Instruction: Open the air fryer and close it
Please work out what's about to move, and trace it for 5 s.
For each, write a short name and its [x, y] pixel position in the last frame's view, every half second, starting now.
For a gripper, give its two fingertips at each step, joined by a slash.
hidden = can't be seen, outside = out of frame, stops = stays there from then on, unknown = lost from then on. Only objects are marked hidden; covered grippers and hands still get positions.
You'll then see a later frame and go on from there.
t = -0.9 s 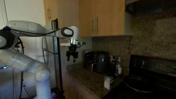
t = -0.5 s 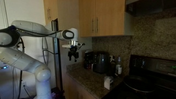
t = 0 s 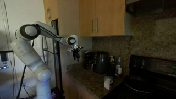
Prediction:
black air fryer basket: [99, 68] [99, 68] [99, 68] [99, 68] [99, 68] [99, 68] [97, 68] [95, 69] [93, 69] [91, 69] [90, 71]
gripper: [78, 61]/[75, 60] [82, 61]/[79, 60] [90, 64]/[87, 63] [91, 65]/[88, 64] [96, 66]/[93, 65] [95, 66]/[93, 65] [94, 67]/[93, 66] [89, 68]/[88, 68] [87, 69]/[86, 69] [85, 69]/[84, 68] [82, 71]/[81, 70]

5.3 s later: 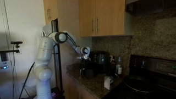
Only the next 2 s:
black air fryer basket: [89, 72] [92, 71] [92, 71] [95, 69] [97, 68]
gripper: [83, 71]/[80, 70] [88, 70]/[85, 69] [89, 70]/[86, 69] [92, 67]/[89, 66] [94, 66]/[91, 65]

